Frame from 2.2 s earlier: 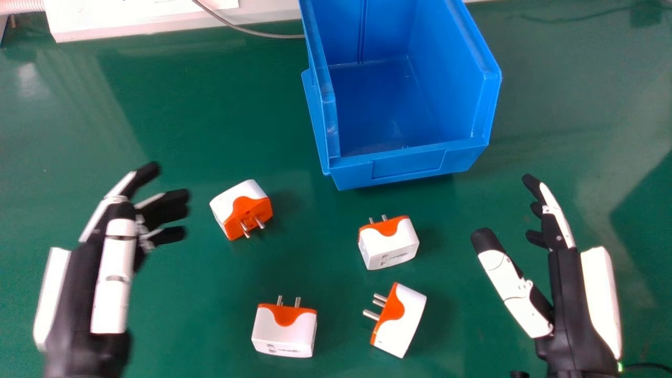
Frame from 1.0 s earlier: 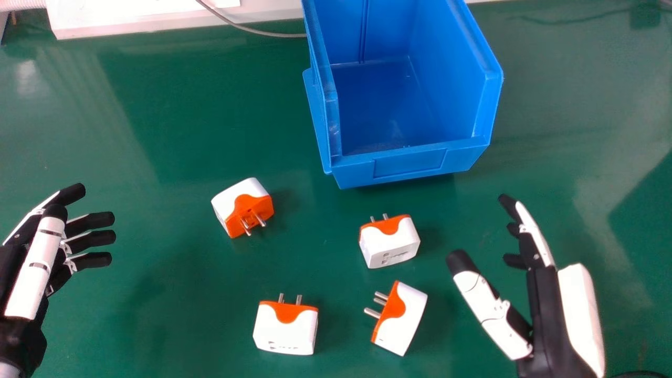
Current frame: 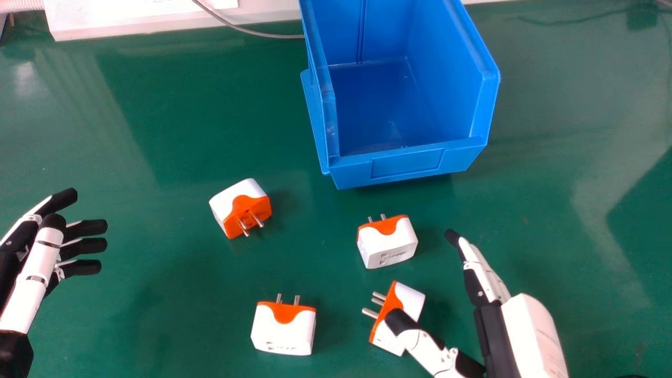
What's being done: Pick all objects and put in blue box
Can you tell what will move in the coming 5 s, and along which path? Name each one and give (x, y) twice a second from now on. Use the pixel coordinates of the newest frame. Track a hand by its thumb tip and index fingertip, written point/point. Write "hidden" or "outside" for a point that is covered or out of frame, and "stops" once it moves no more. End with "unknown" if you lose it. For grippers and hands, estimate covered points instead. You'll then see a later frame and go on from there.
left robot hand: (54, 218)/(74, 194) (54, 222)/(70, 198) (54, 221)/(70, 196) (62, 215)/(77, 192) (107, 188)/(123, 176) (110, 188)/(124, 176) (107, 189)/(118, 175) (103, 191)/(99, 171) (104, 190)/(86, 164) (104, 187)/(77, 157) (102, 184)/(70, 150)
right robot hand: (394, 317)/(449, 234) (370, 347)/(436, 244) (361, 358)/(427, 256) (363, 351)/(426, 256) (363, 331)/(422, 239) (361, 324)/(419, 234) (359, 339)/(416, 247) (360, 356)/(413, 262) stops

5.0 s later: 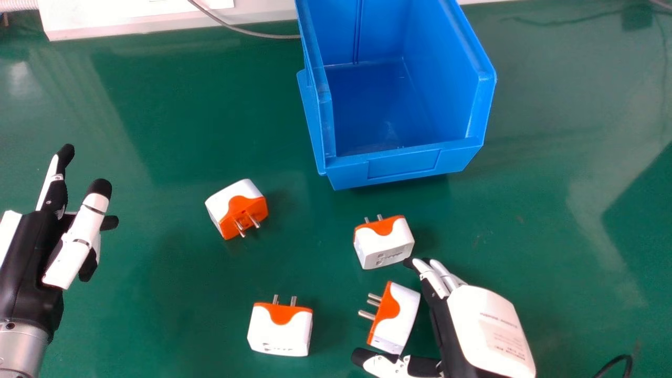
white and orange plug adapter: (393, 317) (391, 315) (389, 313) (387, 311) (387, 311) (389, 311) (393, 317) (402, 332) (414, 338) (423, 281) (427, 206)
left robot hand: (102, 184)/(69, 149) (106, 183)/(75, 146) (111, 182)/(80, 143) (116, 181)/(85, 141) (116, 180)/(85, 140) (115, 179)/(84, 139) (115, 179)/(83, 139) (115, 178)/(84, 138) (116, 176)/(85, 138) (118, 176)/(87, 138) (139, 171)/(108, 127)
right robot hand: (358, 356)/(407, 262) (358, 355)/(404, 260) (359, 354)/(400, 258) (359, 353)/(397, 255) (368, 351)/(393, 261) (384, 350)/(393, 275) (391, 356)/(400, 282) (402, 368)/(411, 296) (412, 376)/(423, 301) (410, 329)/(434, 240) (413, 255)/(436, 163)

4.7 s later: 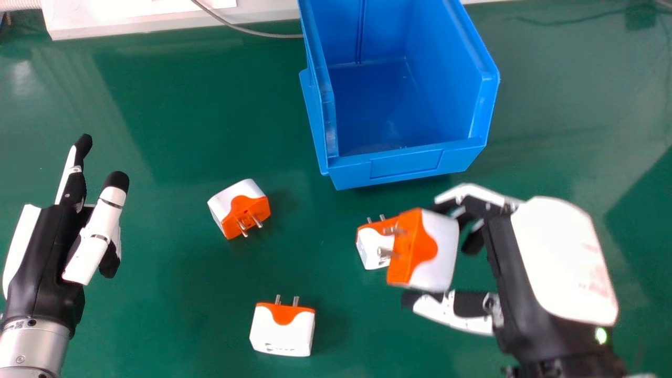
white and orange plug adapter: (422, 250) (429, 176) (412, 131) (395, 85) (392, 66) (394, 60) (397, 70) (388, 71) (380, 72) (361, 99) (363, 99)
left robot hand: (119, 176)/(87, 138) (153, 167)/(122, 120) (154, 165)/(123, 121) (154, 164)/(124, 123) (158, 164)/(127, 124) (160, 165)/(129, 126) (159, 167)/(129, 128) (157, 168)/(130, 130) (156, 170)/(131, 133) (151, 168)/(131, 132) (135, 158)/(125, 130)
right robot hand: (407, 299)/(435, 208) (417, 226)/(437, 133) (404, 179)/(418, 89) (392, 132)/(400, 44) (394, 109)/(396, 26) (400, 100)/(398, 20) (402, 107)/(401, 29) (392, 108)/(394, 31) (381, 110)/(386, 32) (365, 99)/(388, 0) (362, 104)/(392, 0)

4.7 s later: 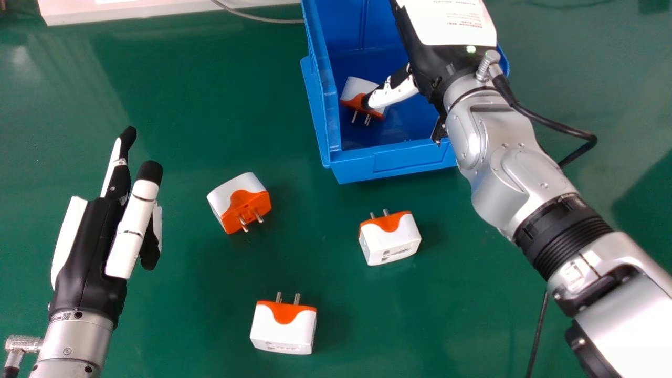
left robot hand: (151, 166)/(131, 131) (124, 152)/(121, 129) (98, 140)/(112, 126) (84, 134)/(108, 122) (86, 132)/(109, 120) (91, 131)/(111, 120) (97, 130)/(113, 121) (99, 133)/(113, 123) (100, 136)/(113, 126) stops
right robot hand: (365, 101)/(385, 0) (360, 105)/(396, 0) (353, 124)/(408, 3) (339, 183)/(411, 44) (332, 245)/(408, 111) (341, 267)/(414, 138) (350, 289)/(421, 166) (351, 291)/(415, 176) (350, 288)/(406, 182) (350, 286)/(397, 188) (364, 284)/(397, 190)

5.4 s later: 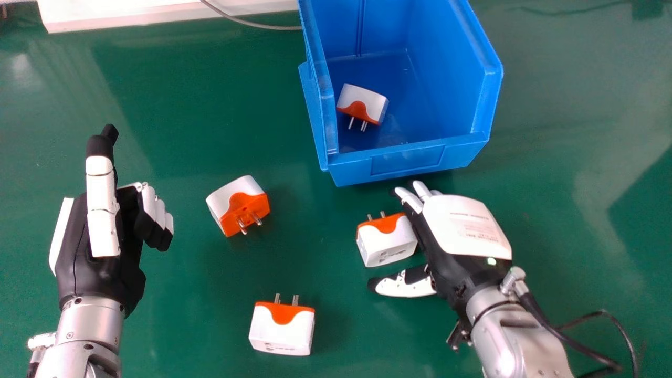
white and orange plug adapter: (386, 240) (384, 236) (385, 233) (384, 233) (382, 233) (383, 234) (388, 235) (394, 244) (390, 252) (397, 219) (399, 168)
right robot hand: (373, 283)/(395, 192) (373, 265)/(392, 182) (375, 259)/(387, 182) (374, 262)/(373, 192) (372, 265)/(359, 202) (372, 264)/(358, 205) (372, 262)/(366, 206) (370, 269)/(375, 213) (363, 276)/(379, 218) (364, 245)/(385, 186) (364, 197)/(384, 135)

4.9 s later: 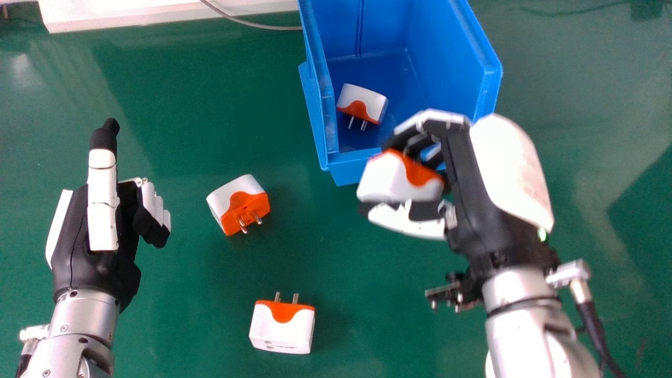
white and orange plug adapter: (361, 105) (363, 103) (363, 102) (364, 101) (364, 101) (364, 101) (363, 99) (357, 92) stops
white and orange plug adapter: (400, 180) (396, 120) (397, 80) (407, 71) (414, 73) (414, 81) (412, 89) (412, 110) (407, 121) stops
left robot hand: (104, 133)/(112, 123) (107, 132)/(114, 120) (112, 133)/(117, 119) (117, 138)/(119, 123) (119, 143)/(118, 127) (117, 146)/(118, 128) (117, 146)/(118, 128) (117, 145)/(119, 127) (124, 144)/(122, 126) (143, 147)/(133, 121) (162, 154)/(151, 110)
right robot hand: (364, 209)/(385, 147) (363, 151)/(378, 86) (369, 109)/(378, 43) (388, 98)/(391, 35) (401, 100)/(400, 40) (399, 107)/(399, 47) (395, 112)/(396, 51) (391, 115)/(392, 45) (381, 117)/(392, 0) (376, 122)/(415, 0) (364, 186)/(444, 55)

